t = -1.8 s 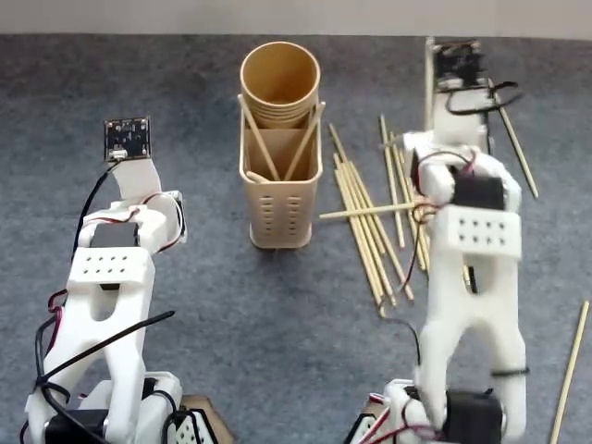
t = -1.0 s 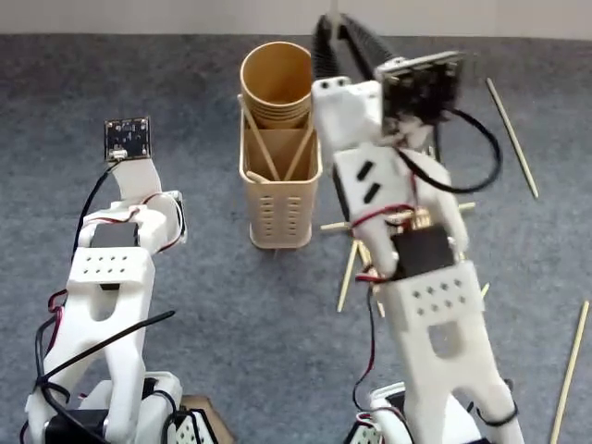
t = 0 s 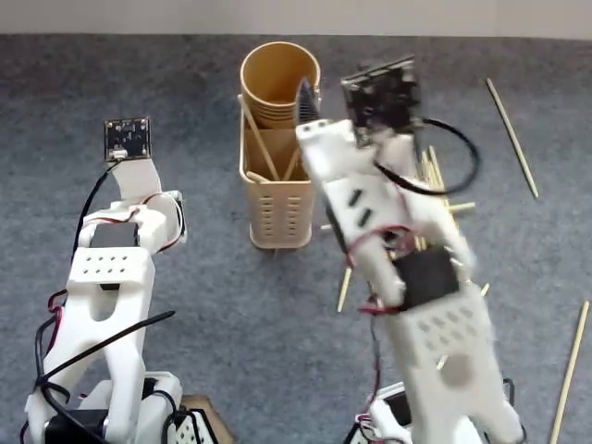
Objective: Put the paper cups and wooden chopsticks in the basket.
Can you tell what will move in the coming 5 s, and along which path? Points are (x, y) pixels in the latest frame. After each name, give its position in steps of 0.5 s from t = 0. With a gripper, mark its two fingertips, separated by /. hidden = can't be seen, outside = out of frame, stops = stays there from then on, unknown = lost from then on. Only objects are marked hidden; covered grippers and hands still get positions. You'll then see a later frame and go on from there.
wooden chopstick: (398, 216) (398, 216) (398, 216) (397, 217) (393, 206) (381, 250) (368, 293) (366, 302) stops
wooden chopstick: (358, 236) (358, 236) (358, 236) (357, 236) (350, 233) (336, 238) (323, 242) stops
wooden chopstick: (431, 222) (431, 222) (431, 222) (435, 217) (438, 174) (424, 131) (410, 87) (380, 154) (346, 249) (319, 325) (319, 325)
wooden chopstick: (450, 216) (450, 216) (450, 216) (446, 215) (449, 185) (439, 126) (430, 67) (391, 58) (344, 62) (306, 65) (290, 69)
wooden chopstick: (442, 222) (442, 222) (442, 222) (442, 218) (445, 188) (436, 128) (427, 68) (386, 57) (336, 59) (296, 60) (282, 64)
wooden chopstick: (435, 227) (435, 227) (435, 227) (438, 222) (441, 209) stops
wooden chopstick: (444, 231) (444, 231) (444, 231) (444, 224) (448, 196) (451, 196) stops
wooden chopstick: (438, 226) (438, 226) (438, 226) (441, 220) (450, 190) (458, 193) (466, 196) (469, 193) (472, 189) stops
right gripper: (304, 80)/(356, 72) (449, 148)/(490, 143) (427, 205)/(455, 202) (435, 199)/(451, 196) (444, 171)/(453, 169) (435, 108)/(445, 107) (425, 45)/(436, 45) (383, 23)/(395, 22) (333, 11)/(346, 10) (292, 2)/(306, 0) (281, 4)/(294, 2)

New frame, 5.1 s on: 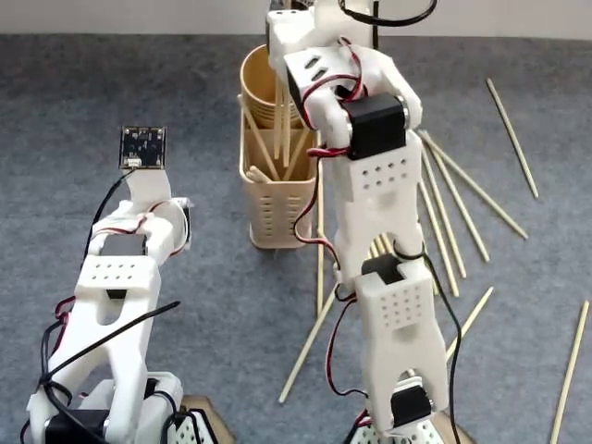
wooden chopstick: (287, 69) (297, 97) (300, 97) (297, 100) (288, 102) (285, 101) (282, 100) stops
wooden chopstick: (279, 65) (276, 194) stops
right gripper: (278, 5)/(291, 3) (274, 4)/(307, 2) (294, 0)/(313, 0) (300, 14)/(314, 12) (310, 29)/(330, 29) (396, 129)/(419, 134) (482, 230)/(507, 239) (552, 314)/(578, 328) (558, 338)/(577, 347) (564, 361)/(576, 366) outside

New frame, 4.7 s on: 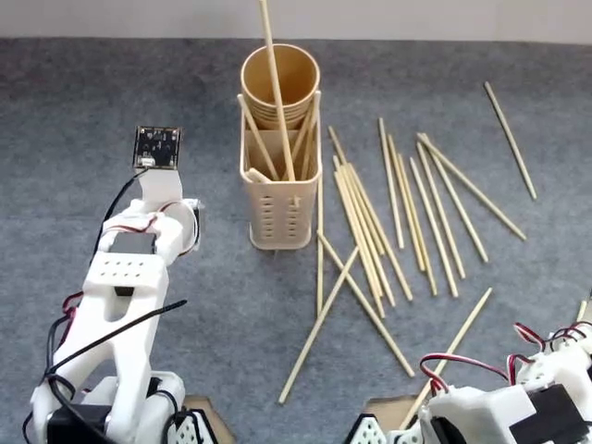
wooden chopstick: (568, 379) hidden hidden (278, 76) (271, 146) (276, 176) stops
wooden chopstick: (447, 359) (447, 359) (447, 359) (447, 359) (447, 359) hidden hidden hidden hidden (440, 238) (380, 93)
wooden chopstick: (434, 227) (434, 227) (434, 227) (434, 227) (434, 227) (434, 227) (434, 227) (421, 228) (407, 233) stops
right gripper: (566, 370)/(575, 374) outside outside (274, 24)/(294, 20) (320, 73)/(371, 63) (441, 149)/(490, 152) (448, 274)/(484, 278) (462, 305)/(488, 311) (470, 308)/(483, 312) (474, 183)/(485, 185) (424, 5)/(437, 3)

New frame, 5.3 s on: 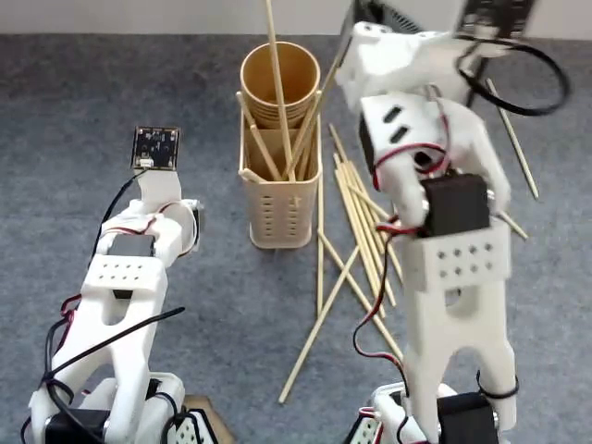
wooden chopstick: (281, 100) (281, 100) (281, 100) (281, 100) (288, 116) (296, 136) (292, 154) (289, 168) (305, 185) stops
wooden chopstick: (272, 194) (272, 194) (270, 191) (270, 191) (270, 191) (270, 191) (265, 185) (261, 180) (265, 183) stops
wooden chopstick: (323, 94) (327, 91) (350, 162) (340, 164) (337, 157) (334, 147) (318, 120) (297, 102) (304, 105) stops
left gripper: (174, 226)/(163, 226) (174, 226)/(163, 226) (174, 226)/(163, 226) (174, 107)/(158, 107) (211, 76)/(195, 74) (257, 66)/(242, 62) (219, 57)/(203, 55) (85, 55)/(66, 57) (72, 79)/(54, 81) (132, 183)/(118, 183) (163, 229)/(152, 229)
right gripper: (356, 2)/(368, 0) (348, 21)/(361, 22) (270, 116)/(324, 97) (392, 167)/(443, 161) (407, 160)/(453, 156) (395, 138)/(436, 134) (355, 109)/(391, 102) (303, 92)/(339, 83) (393, 92)/(444, 88) (486, 139)/(529, 146) (471, 189)/(509, 196)

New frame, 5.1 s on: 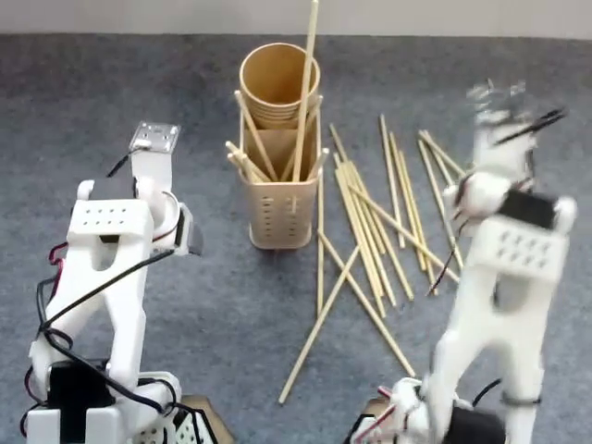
wooden chopstick: (441, 209) (441, 209) (441, 209) (441, 209) (441, 209) (440, 210) (439, 210) (441, 210) (456, 148) (468, 58) (433, 25)
wooden chopstick: (454, 196) (454, 196) (454, 196) (454, 196) (453, 200) (446, 204) (443, 205) (444, 206) (460, 144) (472, 55) (438, 23)
wooden chopstick: (475, 186) (475, 186) (475, 186) (473, 187) (470, 190) (467, 193) (466, 193) (466, 193) (477, 188) (490, 181) hidden
right gripper: (462, 199)/(500, 205) (427, 241)/(462, 237) (462, 190)/(495, 190) (453, 199)/(481, 197) (451, 199)/(476, 196) (443, 201)/(461, 198) (438, 211)/(450, 208) (442, 213)/(452, 212) (454, 159)/(465, 159) (459, 80)/(473, 81) (416, 41)/(438, 44)

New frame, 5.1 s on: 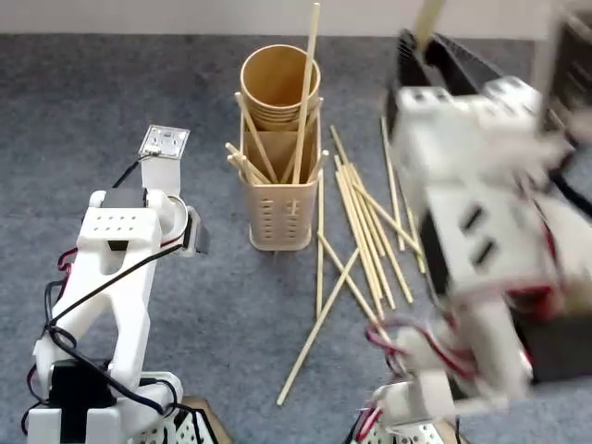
wooden chopstick: (265, 183) (265, 183) (265, 183) (271, 183) (278, 184) (265, 187) stops
wooden chopstick: (304, 105) (304, 105) (304, 105) (319, 109) (333, 115) (313, 128) stops
wooden chopstick: (405, 239) hidden hidden hidden hidden (405, 239) (405, 239) (403, 240) (377, 248) stops
wooden chopstick: (426, 19) (388, 65) (331, 66) (302, 104) (283, 162) (272, 165) stops
wooden chopstick: (431, 17) (396, 61) (337, 61) (307, 103) (286, 167) (272, 171) stops
wooden chopstick: (392, 181) hidden hidden hidden (392, 181) (392, 181) (392, 181) (392, 181) (389, 181) (400, 175) (393, 78)
wooden chopstick: (407, 202) hidden (407, 202) (407, 202) (407, 202) hidden (407, 202) (407, 202) (405, 202) (416, 194) (410, 87)
wooden chopstick: hidden hidden (418, 223) (418, 223) (418, 223) hidden (418, 223) (418, 223) hidden (423, 213) (416, 102)
right gripper: (407, 33)/(431, 37) (368, 119)/(387, 121) (316, 103)/(334, 104) (296, 117)/(321, 111) (308, 151)/(344, 137) (398, 137)/(444, 128) (421, 236)/(455, 233) (407, 231)/(438, 227) (403, 229)/(421, 227) (417, 208)/(429, 207) (407, 111)/(421, 110)

